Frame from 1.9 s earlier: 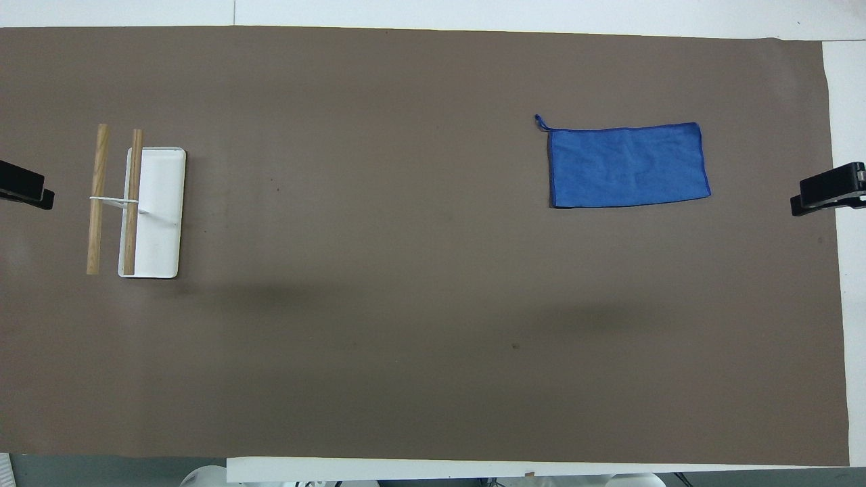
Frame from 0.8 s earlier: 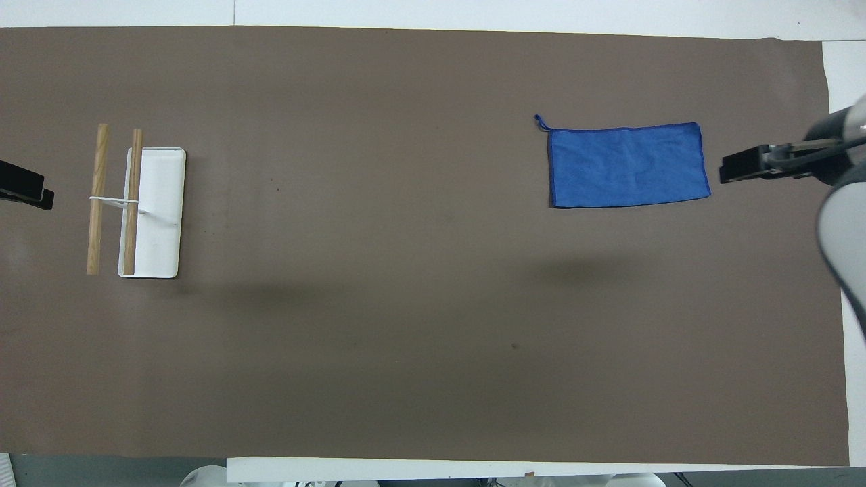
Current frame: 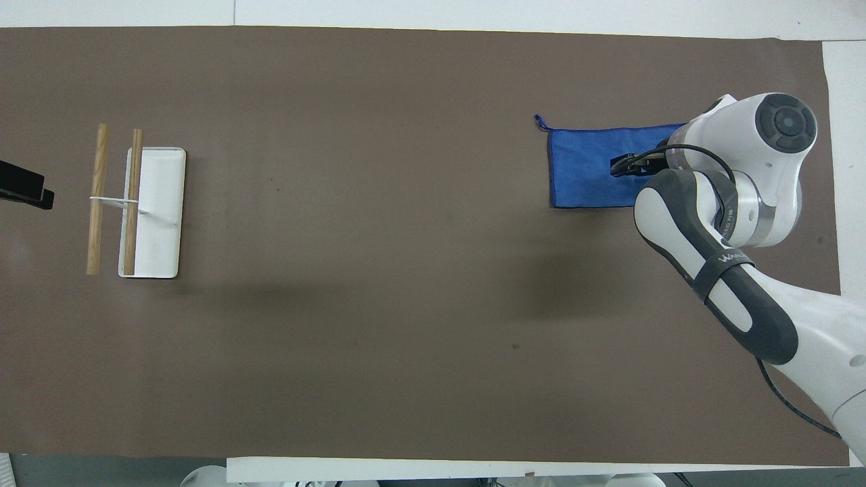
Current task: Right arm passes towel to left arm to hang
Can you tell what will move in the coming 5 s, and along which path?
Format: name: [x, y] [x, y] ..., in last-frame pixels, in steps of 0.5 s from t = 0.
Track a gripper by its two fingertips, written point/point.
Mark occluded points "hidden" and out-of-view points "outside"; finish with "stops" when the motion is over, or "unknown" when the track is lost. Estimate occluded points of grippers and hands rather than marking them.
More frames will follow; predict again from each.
blue towel: [628, 166] [628, 166] [628, 168] [608, 175] [506, 178] [421, 171] [337, 163] [320, 162] [314, 160] stops
robot's left gripper: [37, 200]/outside [37, 200]/outside [37, 200]/outside [38, 200]/outside [41, 236]/outside [169, 207]/[120, 250] [183, 201]/[137, 247] [182, 201]/[138, 247] [183, 185]/[145, 239] [184, 155]/[152, 213] [267, 138]/[248, 194]
robot's right gripper: [660, 172]/[614, 172] [653, 176]/[610, 180] [630, 181]/[623, 182] [629, 176]/[625, 176] [522, 164]/[518, 161] [389, 147]/[386, 141] [354, 134]/[353, 128] [332, 136]/[331, 130] [333, 132]/[332, 126] [333, 131]/[332, 124] [326, 136]/[325, 130]

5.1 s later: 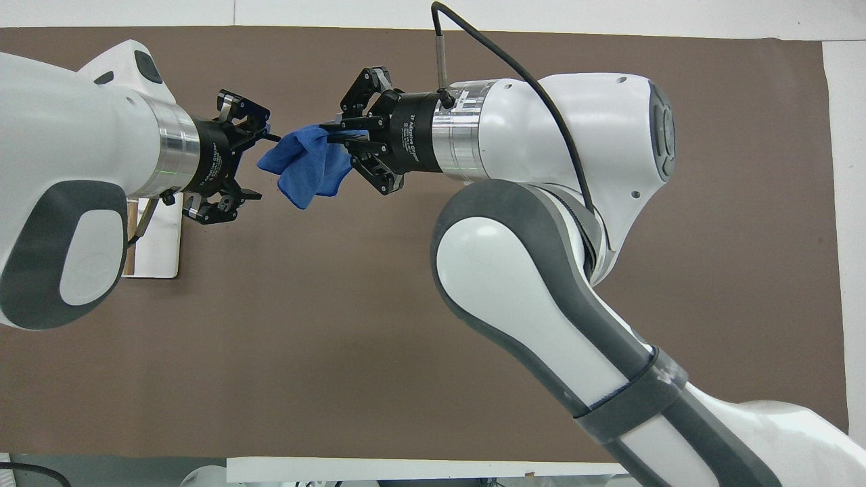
blue towel: [309, 162] [309, 162] [310, 162] [316, 194] [300, 178] [140, 186] [109, 193] [114, 197] [111, 199] [122, 201] [130, 203]
robot's left gripper: [266, 138]/[249, 191] [270, 140]/[257, 177] [265, 158]/[265, 160] [264, 158]/[264, 160] [219, 143]/[219, 145] [91, 144]/[90, 145] outside outside outside outside outside
robot's right gripper: [326, 136]/[325, 130] [326, 136]/[325, 130] [326, 136]/[325, 130] [335, 156]/[324, 108] [496, 153]/[450, 112] [674, 139]/[610, 135] [772, 165]/[687, 161] outside/[808, 203] outside/[811, 213] outside/[812, 214] outside/[803, 213]

